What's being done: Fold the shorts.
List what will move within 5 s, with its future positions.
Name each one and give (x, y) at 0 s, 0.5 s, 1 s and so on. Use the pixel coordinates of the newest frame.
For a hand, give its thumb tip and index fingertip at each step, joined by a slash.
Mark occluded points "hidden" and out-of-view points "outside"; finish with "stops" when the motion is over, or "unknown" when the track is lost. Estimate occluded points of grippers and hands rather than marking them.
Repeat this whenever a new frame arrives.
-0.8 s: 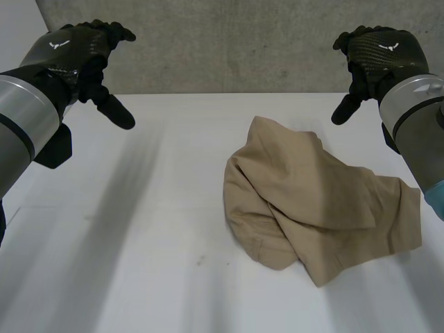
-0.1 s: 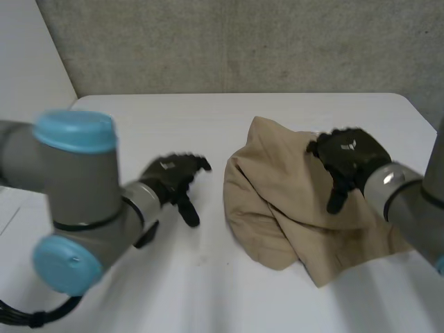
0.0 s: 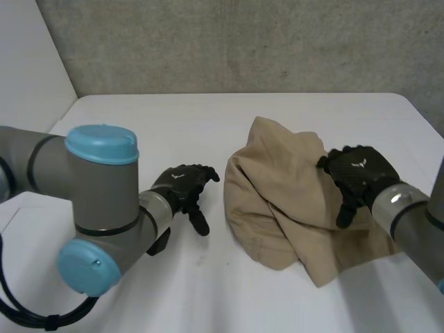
tan shorts: (312, 201) (318, 210) (126, 132) (172, 152) (217, 171) (253, 187) (250, 189) (244, 159) (224, 62) (222, 190) (234, 206)
left robot hand: (205, 232)/(217, 180) (246, 219)/(253, 187) (130, 53)/(132, 28) (152, 104)/(155, 64) (173, 154)/(178, 101) (182, 177)/(189, 115) (180, 170)/(188, 130) (178, 164)/(187, 142) outside (144, 231)/(153, 211) (167, 225)/(179, 205)
right robot hand: (341, 224)/(319, 165) (358, 222)/(338, 157) (392, 182)/(385, 108) (361, 200)/(353, 144) (330, 217)/(321, 181) (306, 241)/(298, 225) (301, 203)/(291, 184) (297, 172)/(285, 151) outside (297, 213)/(285, 194) (301, 210)/(289, 191)

